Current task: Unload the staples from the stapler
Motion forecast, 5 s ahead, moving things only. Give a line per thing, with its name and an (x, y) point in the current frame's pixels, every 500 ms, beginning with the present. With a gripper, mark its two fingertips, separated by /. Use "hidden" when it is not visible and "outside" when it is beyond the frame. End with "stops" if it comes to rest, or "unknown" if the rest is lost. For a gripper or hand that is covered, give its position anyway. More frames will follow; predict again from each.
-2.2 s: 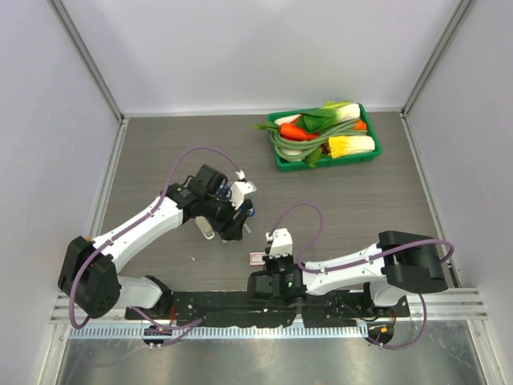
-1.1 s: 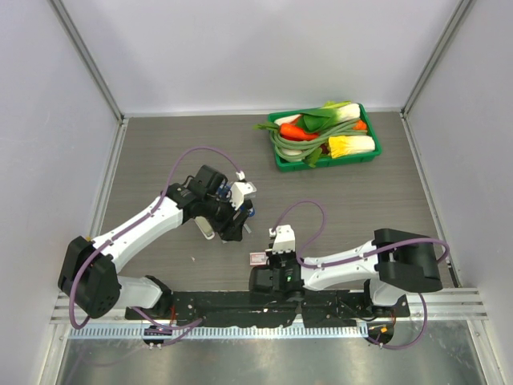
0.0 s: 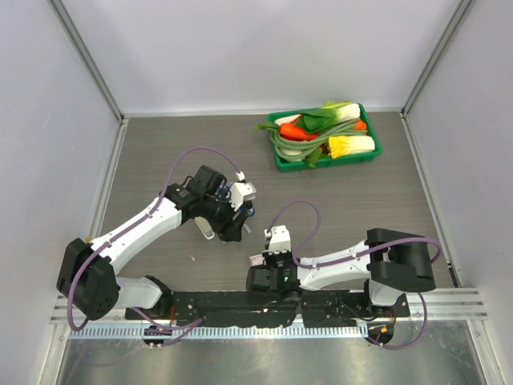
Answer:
robot's left gripper: (233, 226)/(241, 239) (233, 226)/(240, 240) (232, 228)/(240, 241) (232, 228)/(239, 241) (232, 228)/(239, 241) (232, 228)/(239, 241) (228, 224)/(237, 237) (216, 215)/(227, 226) (215, 216)/(225, 227) (214, 212)/(224, 223) (212, 211)/(223, 222)
robot's right gripper: (275, 255)/(279, 254) (273, 256)/(281, 254) (274, 254)/(277, 254) (277, 252)/(277, 252) (275, 256)/(275, 256) (276, 258)/(276, 258) (271, 235)/(283, 233) (246, 236)/(261, 227) (245, 233)/(255, 227) (246, 230)/(251, 226) (248, 235)/(251, 233)

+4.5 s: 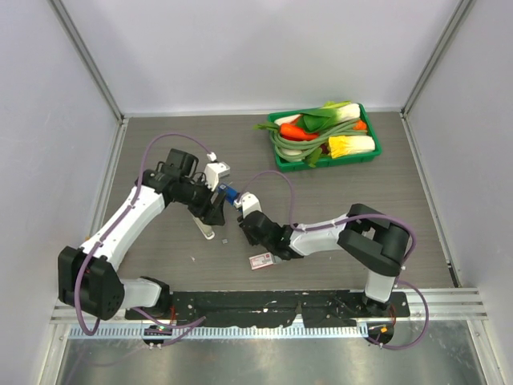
silver staple strip: hidden hidden (251, 218) (247, 221) (242, 214) (239, 212) (239, 212) (239, 213) (239, 213) hidden hidden
robot's left gripper: (214, 212)/(224, 222) (212, 211)/(223, 221) (220, 184)/(228, 200) (220, 189)/(221, 209) (231, 201)/(229, 215) (236, 196)/(236, 206) (240, 200)/(240, 207) (241, 203)/(241, 208) (239, 204)/(239, 209) (237, 208)/(237, 209) (239, 194)/(239, 196)
robot's right gripper: (246, 230)/(251, 227) (249, 235)/(252, 233) (253, 220)/(256, 219) (252, 223)/(254, 223) (245, 216)/(246, 217) (242, 213)/(243, 213) (242, 214)/(243, 214) (242, 213)/(243, 213) (241, 212)/(241, 213) (241, 210)/(241, 213) (256, 183)/(266, 183)

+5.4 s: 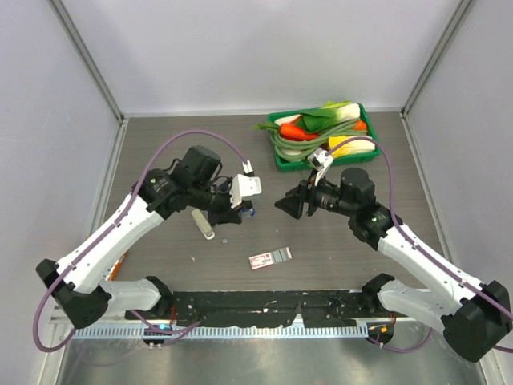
silver staple strip: hidden (246, 240) (250, 243) (252, 239) (252, 237) (256, 236) (264, 235) hidden hidden hidden hidden
robot's left gripper: (242, 219)/(242, 220) (242, 247)/(242, 249) (247, 249)/(247, 250) (248, 244)/(248, 246) (250, 241)/(250, 242) (250, 242)/(250, 244) (247, 231)/(248, 238) (241, 223)/(245, 235) (239, 229)/(243, 239) stops
robot's right gripper: (275, 204)/(285, 194) (268, 230)/(271, 214) (260, 240)/(262, 223) (256, 245)/(257, 230) (253, 244)/(253, 232) (253, 239)/(253, 235) (258, 234)/(260, 230) (283, 240)/(286, 238) (283, 245)/(287, 243) (286, 249)/(289, 248) (283, 250)/(286, 249)

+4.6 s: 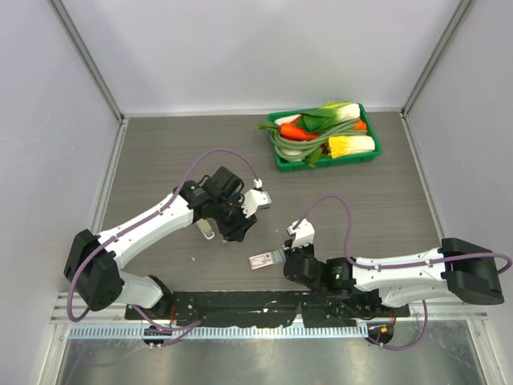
robot's right gripper: (285, 249)/(289, 248) (283, 251)/(287, 249) (282, 253)/(286, 251) (280, 253)/(284, 252) (280, 253)/(284, 252) (277, 256)/(285, 253) (277, 255)/(284, 253) (288, 254)/(288, 254) (287, 260)/(287, 260) (285, 260)/(285, 260) (283, 259)/(283, 259)

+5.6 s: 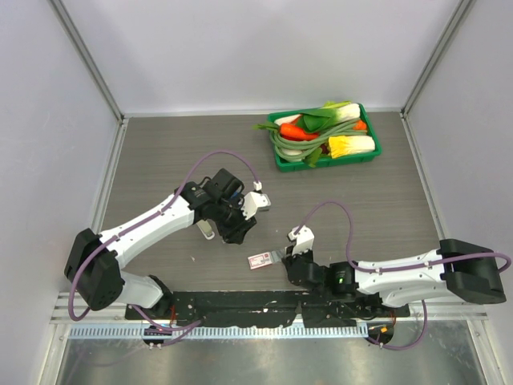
robot's left gripper: (239, 234)/(242, 242) (239, 234)/(242, 242) (238, 234)/(242, 242) (237, 236)/(240, 245) (234, 243)/(238, 251) (239, 238)/(242, 247) (236, 250)/(238, 259) stops
robot's right gripper: (284, 259)/(284, 259) (286, 261)/(286, 261) (285, 258)/(285, 258) (278, 256)/(278, 256) (276, 251)/(276, 251) (283, 249)/(284, 249) (282, 252)/(282, 251) (278, 251)/(279, 251) (277, 252)/(277, 252) (272, 252)/(272, 252) (271, 252)/(271, 252)

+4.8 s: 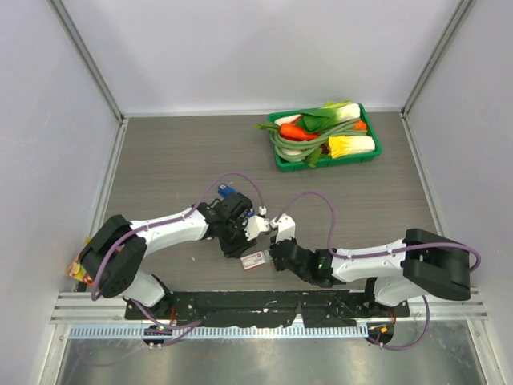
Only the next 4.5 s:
robot's right gripper: (271, 252)/(271, 252) (273, 255)/(273, 255) (273, 256)/(273, 256) (270, 259)/(270, 259) (264, 258)/(264, 258) (272, 255)/(272, 255) (279, 258)/(279, 257) (279, 259)/(279, 259) (277, 259)/(277, 259) (272, 258)/(272, 258)

